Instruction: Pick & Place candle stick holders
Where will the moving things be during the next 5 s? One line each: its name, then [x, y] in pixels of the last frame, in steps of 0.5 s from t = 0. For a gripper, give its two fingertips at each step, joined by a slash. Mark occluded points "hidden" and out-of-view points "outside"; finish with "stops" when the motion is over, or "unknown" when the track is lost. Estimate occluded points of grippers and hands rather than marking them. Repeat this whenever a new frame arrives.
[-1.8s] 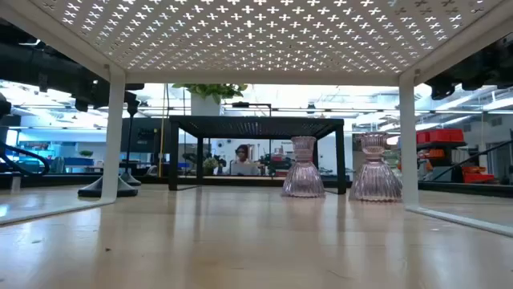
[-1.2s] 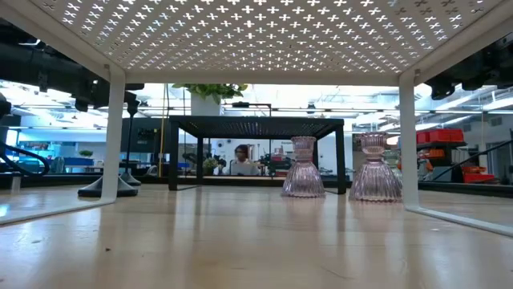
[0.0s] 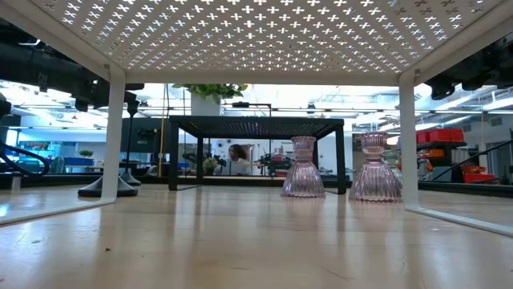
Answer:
left gripper: [143, 85]/[135, 97] [141, 85]/[131, 92] [139, 84]/[127, 87] [135, 87]/[121, 90] [129, 90]/[115, 93] [123, 93]/[109, 97] [124, 102]/[105, 108] [133, 109]/[111, 117] [135, 114]/[114, 121] stops

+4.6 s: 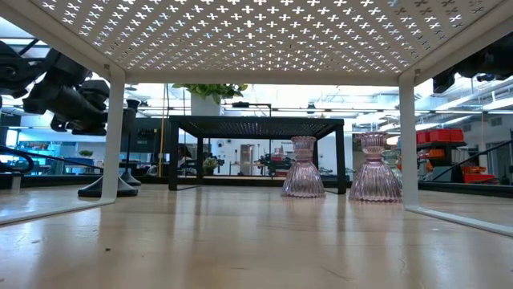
left gripper: [135, 116]/[115, 123] [136, 116]/[118, 124] [137, 116]/[120, 125] [138, 116]/[122, 126] [139, 124]/[126, 134] [134, 136]/[125, 146] [137, 130]/[127, 140] [140, 125]/[128, 134] [143, 122]/[131, 129] [147, 119]/[134, 123] [155, 112]/[141, 116]

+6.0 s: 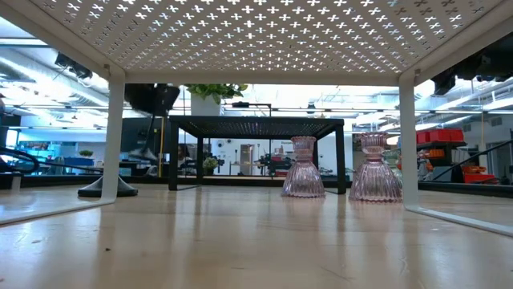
left gripper: [176, 93]/[161, 98] [190, 69]/[177, 74] [205, 46]/[194, 50] [224, 31]/[214, 35] [253, 30]/[243, 35] [273, 32]/[263, 36] [286, 35]/[277, 40] [290, 35]/[282, 40] [292, 35]/[283, 40] [291, 28]/[279, 33] [284, 21]/[263, 26]
right gripper: [415, 74]/[435, 90] [415, 73]/[435, 89] [415, 73]/[435, 89] [395, 46]/[415, 58] [341, 30]/[360, 38] [309, 23]/[328, 29] [292, 22]/[310, 27] [285, 22]/[300, 27] [285, 22]/[294, 27] [287, 19]/[293, 23] [293, 28]/[298, 32]

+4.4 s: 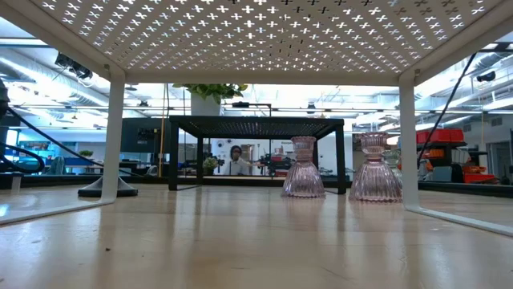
tall black candlestick holder: hidden hidden [304, 52] [306, 67] [306, 79] [304, 82] [301, 84] stops
left gripper: [293, 30]/[282, 35] [287, 22]/[267, 28] [270, 14]/[247, 19] [265, 11]/[242, 16] [261, 8]/[239, 14] stops
right gripper: [285, 18]/[292, 22] [291, 22]/[297, 27] [301, 52]/[306, 56] [302, 72]/[308, 75] [303, 89]/[309, 92] [300, 94]/[307, 97] [298, 100]/[305, 103] [299, 97]/[307, 103] [319, 96]/[328, 101] [358, 115]/[371, 114] [382, 139]/[399, 140]

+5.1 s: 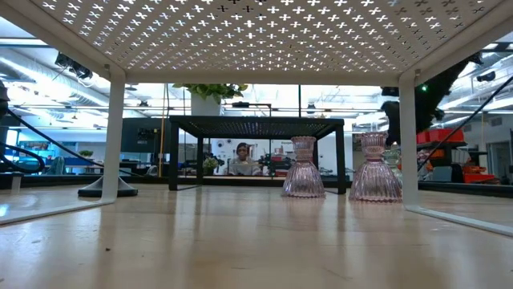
pale green glass candle holder: [390, 171] [390, 171] [390, 171] [390, 171] [390, 171] [390, 163] [388, 142] [373, 99] hidden hidden hidden
right gripper: [385, 144]/[402, 145] [383, 151]/[399, 153] [382, 157]/[395, 158] [383, 160]/[394, 161] [383, 161]/[394, 162] [383, 153]/[394, 155] [381, 132]/[393, 134] [365, 88]/[377, 89] [345, 65]/[358, 67] [324, 48]/[337, 50] [304, 31]/[316, 34]

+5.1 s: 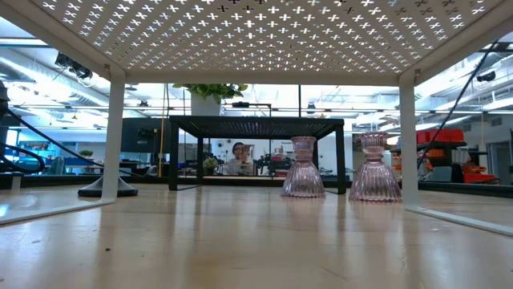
left gripper: [261, 8]/[239, 14] [261, 7]/[239, 12] [261, 5]/[239, 10] [262, 5]/[240, 9] [263, 4]/[241, 8] [263, 4]/[244, 8] [263, 4]/[247, 8] [263, 8]/[248, 12] [262, 13]/[250, 17] [252, 16]/[240, 20] [224, 18]/[212, 22]
right gripper: [300, 28]/[312, 31] [284, 18]/[296, 20] [271, 10]/[283, 12] [266, 6]/[278, 8] outside outside outside outside [270, 4]/[291, 7] [280, 6]/[301, 10] [305, 14]/[325, 18]

